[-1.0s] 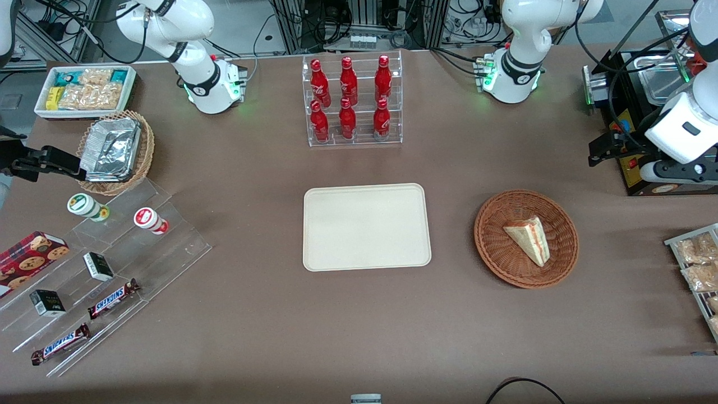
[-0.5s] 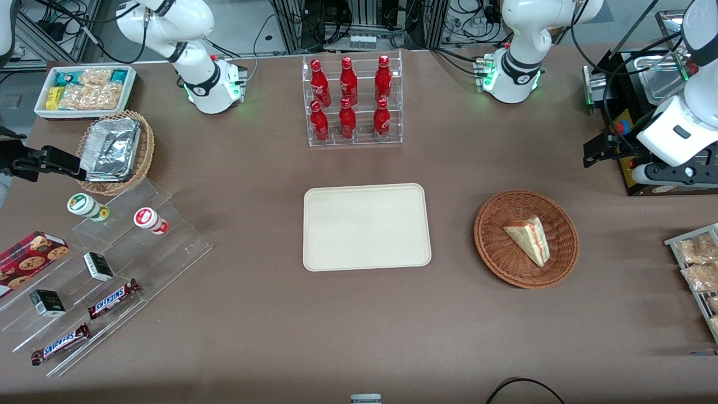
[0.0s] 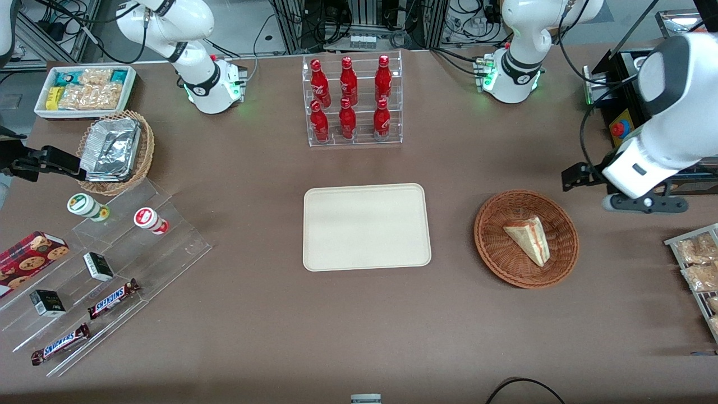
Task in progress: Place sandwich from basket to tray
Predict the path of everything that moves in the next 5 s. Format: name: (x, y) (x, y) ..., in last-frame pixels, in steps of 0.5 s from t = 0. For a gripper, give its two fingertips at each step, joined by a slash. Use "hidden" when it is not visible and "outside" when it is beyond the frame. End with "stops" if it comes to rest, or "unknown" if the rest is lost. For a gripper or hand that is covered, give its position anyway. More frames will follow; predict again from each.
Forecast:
triangular sandwich: (530, 239) (530, 239) (530, 239) (530, 239) (530, 239) (530, 239) (530, 239) (530, 239) (523, 238) (514, 238) (505, 237)
gripper: (566, 188)/(606, 189) (543, 203)/(580, 204) (536, 214)/(569, 209) (533, 225)/(558, 208) (523, 230)/(544, 210) (520, 232)/(541, 212) (518, 233)/(539, 214) (519, 234)/(539, 217) (526, 232)/(533, 226) (533, 229)/(537, 226) (505, 224)/(509, 222)

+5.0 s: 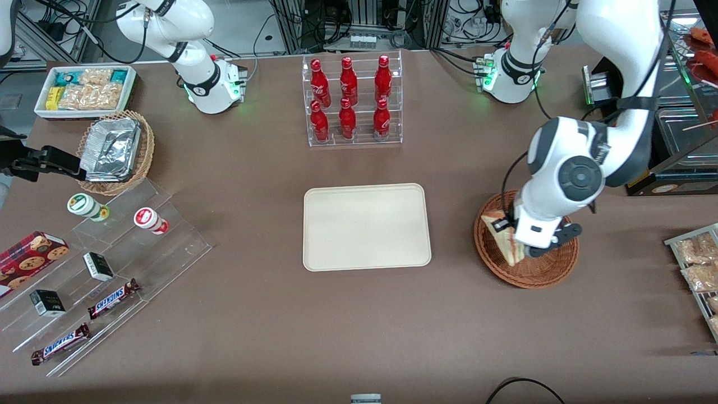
triangular sandwich: (505, 237) (466, 236) (410, 237) (388, 234) (376, 232) (369, 230) stops
gripper: (503, 224)/(507, 221) (461, 218)/(466, 217) (408, 224)/(413, 222) (368, 219)/(373, 218) (362, 215)/(367, 214) (364, 216)/(369, 215) (357, 222)/(379, 214) (355, 219)/(386, 207) (405, 218)/(441, 206) (464, 214)/(503, 206) (508, 196)/(549, 192)

